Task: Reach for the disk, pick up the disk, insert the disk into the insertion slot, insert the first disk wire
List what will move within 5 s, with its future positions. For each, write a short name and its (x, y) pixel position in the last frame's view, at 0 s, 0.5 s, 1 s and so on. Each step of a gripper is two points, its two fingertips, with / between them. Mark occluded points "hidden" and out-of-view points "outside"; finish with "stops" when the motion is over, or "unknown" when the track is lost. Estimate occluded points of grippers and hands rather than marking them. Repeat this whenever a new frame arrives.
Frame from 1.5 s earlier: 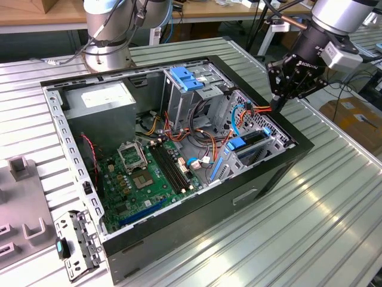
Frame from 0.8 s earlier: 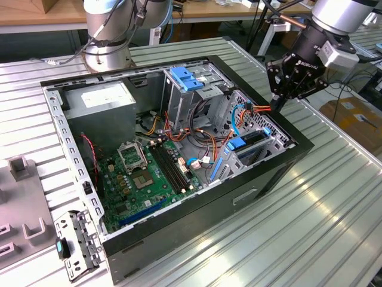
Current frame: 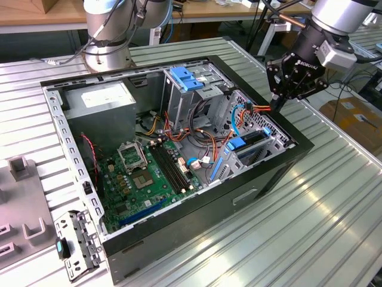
gripper: (274, 106)/(276, 107) (274, 106)/(276, 107) (274, 106)/(276, 107) (274, 106)/(276, 107) (273, 106)/(276, 107) (272, 106)/(275, 107) (270, 107)/(272, 108) (268, 108)/(270, 109) stops

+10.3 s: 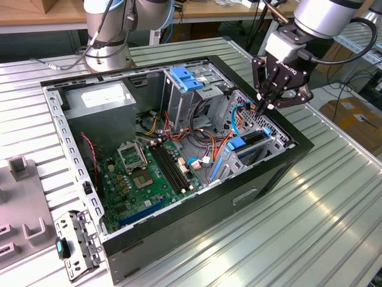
multicolored disk power wire with black connector: (249, 110) (249, 110) (249, 111) (249, 111) (249, 111) (249, 111) (249, 112) (249, 113) (248, 115) (246, 116) (245, 118)
gripper: (260, 110)/(262, 112) (260, 110)/(262, 112) (260, 110)/(262, 112) (260, 111)/(262, 113) (260, 111)/(262, 113) (260, 111)/(262, 113) (260, 111)/(262, 113) (263, 115)/(265, 117) (261, 118)/(263, 120) (256, 121)/(258, 123) (253, 123)/(255, 125)

